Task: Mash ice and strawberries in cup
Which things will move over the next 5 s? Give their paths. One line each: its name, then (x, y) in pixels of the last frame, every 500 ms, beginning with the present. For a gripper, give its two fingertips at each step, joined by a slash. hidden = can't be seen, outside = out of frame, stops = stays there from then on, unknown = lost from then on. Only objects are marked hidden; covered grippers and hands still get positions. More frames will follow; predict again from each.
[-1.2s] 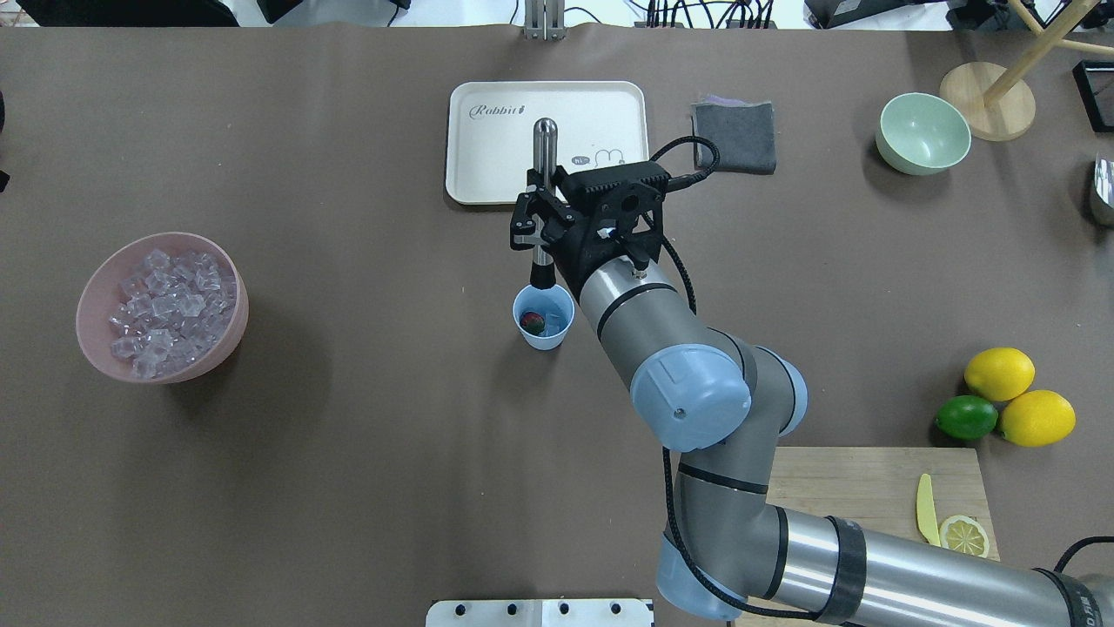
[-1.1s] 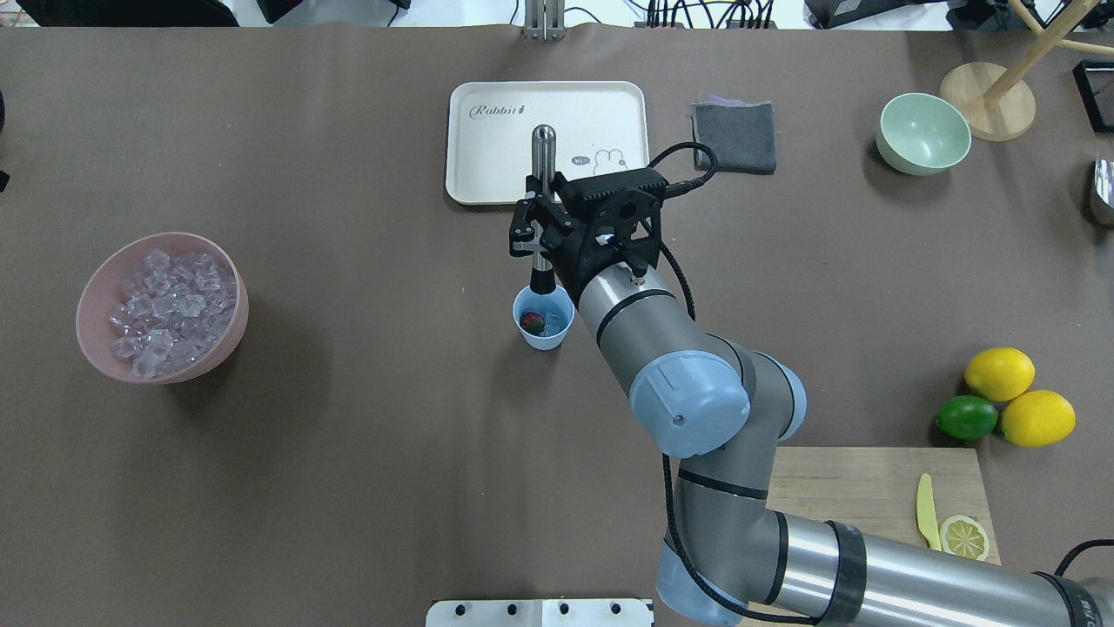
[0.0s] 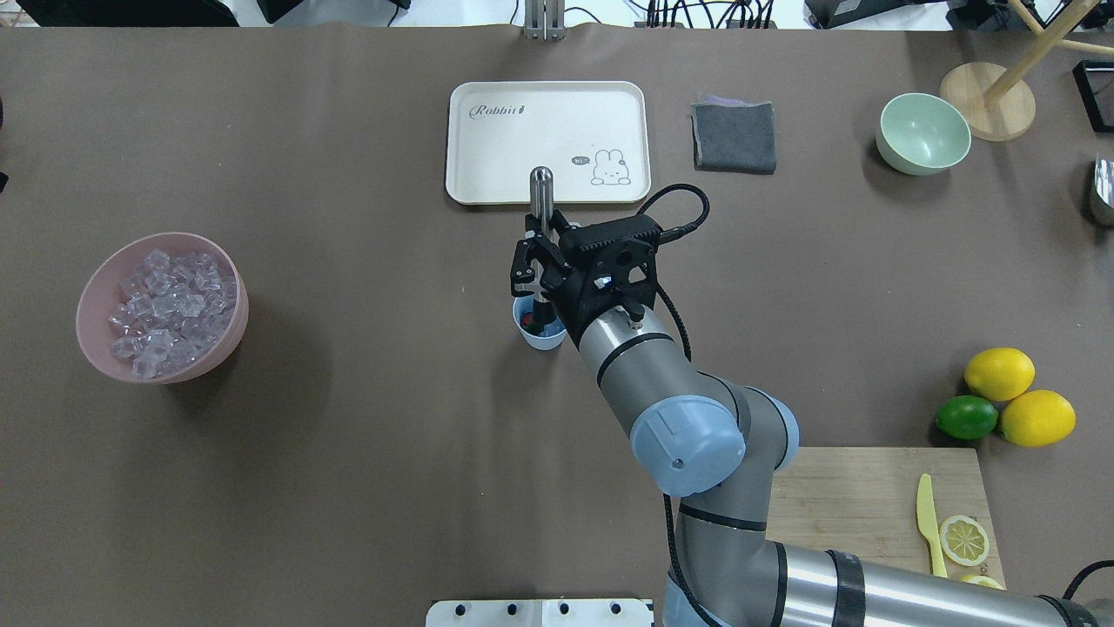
steel muddler with black tip: (541, 249) (534, 239) (526, 229) (519, 220) (530, 245) (527, 251) (529, 227) (596, 214) (764, 243) (836, 279) (875, 300)
robot's right gripper: (528, 221)/(550, 217) (527, 223)/(548, 218) (495, 195)/(518, 190) (503, 193)/(526, 187) (516, 214)/(538, 208) (510, 222)/(532, 216) (510, 193)/(534, 186) (612, 183)/(633, 176) (747, 211)/(765, 207) (824, 256)/(843, 255) (861, 270)/(879, 268)

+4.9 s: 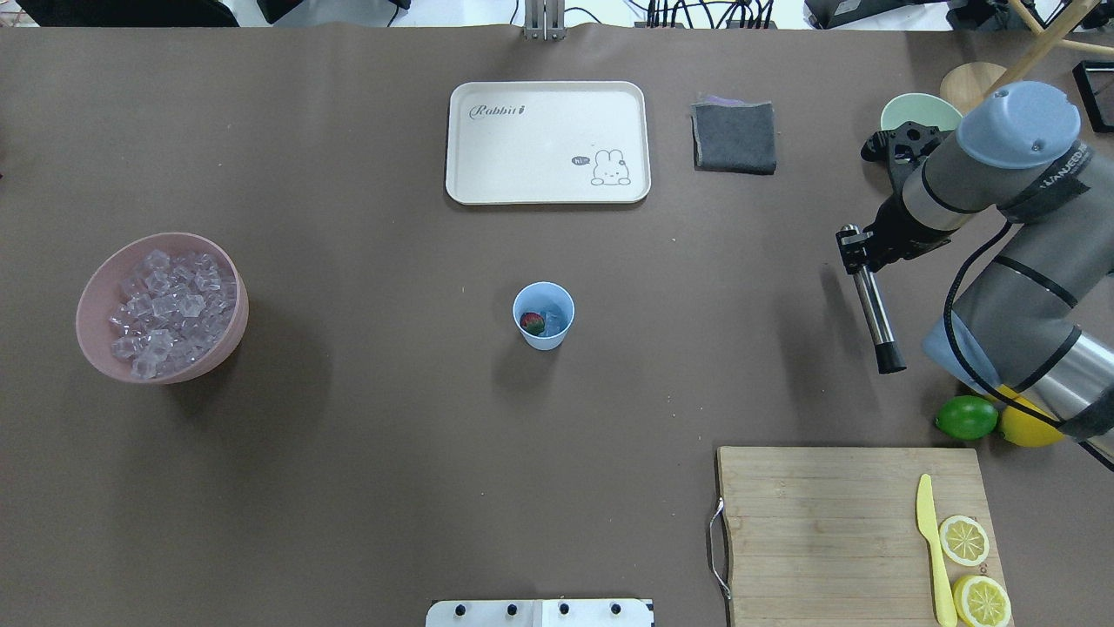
steel muddler with black tip: (870, 300) (898, 303) (903, 303) stops
robot's right gripper: (855, 269)/(874, 267) (872, 273)/(890, 271) (878, 274)/(896, 273) (876, 274)/(902, 272) (862, 259)/(923, 256) (931, 204)/(993, 202) (1095, 212)/outside outside outside outside outside

